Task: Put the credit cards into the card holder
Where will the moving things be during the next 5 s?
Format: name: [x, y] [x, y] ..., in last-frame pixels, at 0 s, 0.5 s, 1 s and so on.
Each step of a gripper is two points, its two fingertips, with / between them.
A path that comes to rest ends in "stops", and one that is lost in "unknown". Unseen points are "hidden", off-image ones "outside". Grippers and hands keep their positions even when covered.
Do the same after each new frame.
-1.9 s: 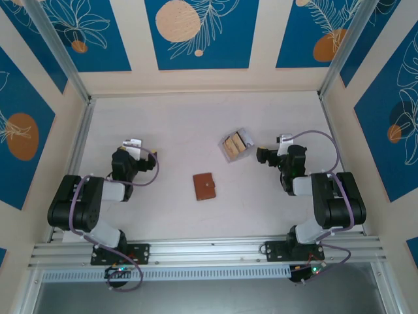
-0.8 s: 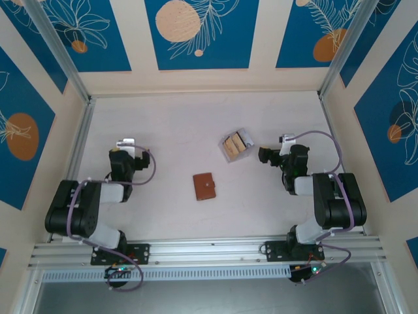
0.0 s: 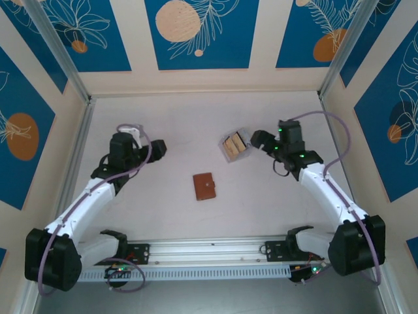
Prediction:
robot's left gripper: [147, 147]/[163, 144] [192, 173]/[194, 173] [197, 179]/[197, 179] [197, 179]/[197, 179] [198, 179]/[198, 179] [198, 179]/[198, 179] [199, 180]/[199, 180] [200, 180]/[200, 180] [200, 180]/[200, 180] [200, 180]/[200, 180] [197, 181]/[203, 180]
robot's right gripper: [256, 138]/[273, 146] [214, 174]/[224, 173] [205, 183]/[213, 181] [205, 185]/[212, 183] [211, 182]/[211, 182] [224, 184]/[230, 185] [212, 170]/[212, 170] [220, 180]/[221, 180] [216, 182]/[221, 182] [214, 183]/[222, 184] [206, 180]/[214, 182]

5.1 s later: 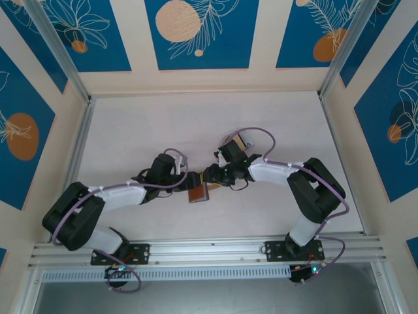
brown leather card holder: [199, 188] [197, 187] [197, 187] [198, 186] [189, 185] [183, 186] [180, 187] [181, 186] [189, 182] [193, 179] [193, 179]
robot's left gripper: [193, 182]/[202, 180] [183, 188]/[184, 188] [187, 194]/[187, 194] [189, 193]/[190, 193] [163, 189]/[173, 186] [156, 192]/[170, 188] [157, 194]/[166, 192] [163, 194]/[163, 194] [174, 190]/[174, 190] [176, 188]/[182, 186] [173, 192]/[179, 191]
robot's right gripper: [204, 180]/[212, 182] [202, 179]/[211, 180] [198, 177]/[204, 178] [191, 183]/[195, 184] [183, 186]/[193, 186] [175, 185]/[189, 184] [174, 185]/[187, 184] [176, 184]/[189, 183] [181, 180]/[192, 180] stops

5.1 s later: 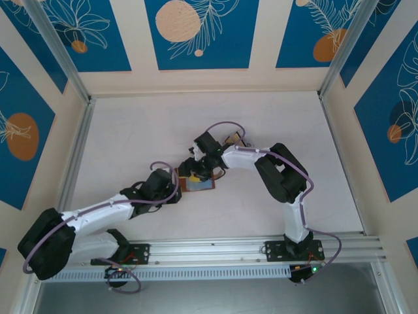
robot's left gripper: [174, 192]/[179, 192] [182, 187]/[183, 187] [183, 185]/[183, 185] [184, 183]/[184, 183] [184, 183]/[184, 183] [184, 183]/[184, 183] [184, 183]/[184, 183] [184, 184]/[185, 184] [185, 185]/[187, 185] [185, 185]/[193, 186] [185, 185]/[194, 186]
robot's right gripper: [180, 177]/[190, 180] [180, 177]/[191, 180] [182, 176]/[192, 180] [182, 170]/[193, 172] [192, 169]/[204, 169] [196, 168]/[209, 168] [191, 172]/[203, 172] [184, 168]/[196, 170] [178, 170]/[189, 173] stops

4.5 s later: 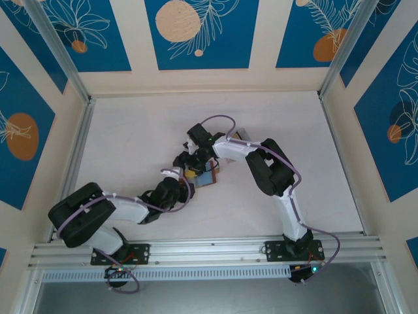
brown leather card holder: [195, 176] [196, 175] [197, 173] [198, 171] [197, 171] [194, 173] [195, 175] [199, 177] [201, 179] [202, 181] [204, 180]
robot's left gripper: [185, 186]/[193, 186] [185, 185]/[194, 186] [186, 183]/[192, 184] [187, 182]/[192, 182] [188, 182]/[193, 182] [185, 187]/[193, 186] [170, 188]/[178, 186] [175, 173]/[185, 172] [183, 179]/[193, 180] [184, 183]/[191, 185] [189, 182]/[194, 183]
robot's right gripper: [175, 172]/[186, 175] [176, 171]/[187, 175] [176, 168]/[187, 170] [177, 156]/[189, 158] [203, 164]/[206, 165] [206, 173]/[208, 173] [206, 173]/[208, 173] [207, 176]/[209, 176] [211, 180]/[213, 180] [213, 181]/[215, 181] [213, 170]/[219, 170]

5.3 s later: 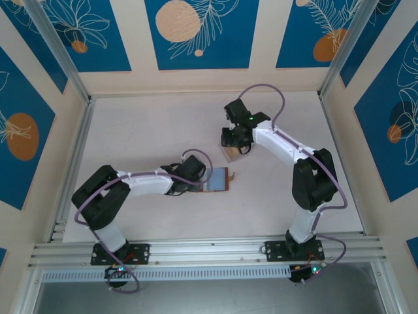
robot's right gripper: [225, 143]/[232, 143] [247, 134]/[254, 135] [246, 137]/[251, 137] [245, 138]/[250, 138] [244, 138]/[250, 138] [243, 138]/[249, 137] [244, 135]/[250, 135] [243, 135]/[249, 134] [242, 136]/[248, 136] stops

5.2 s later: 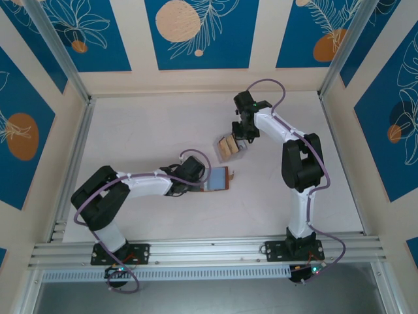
blue credit card: [238, 141] [238, 141] [237, 140] [237, 138] [230, 148] [219, 172] [219, 180] stops
robot's right gripper: [239, 138]/[242, 138] [237, 139]/[240, 139] [237, 139]/[238, 139] [242, 131]/[243, 131] [232, 139]/[233, 139] [216, 166]/[216, 166] [218, 175]/[219, 176] [221, 175]/[222, 175] [222, 172]/[222, 172] [219, 172]/[219, 172] [216, 175]/[216, 175]

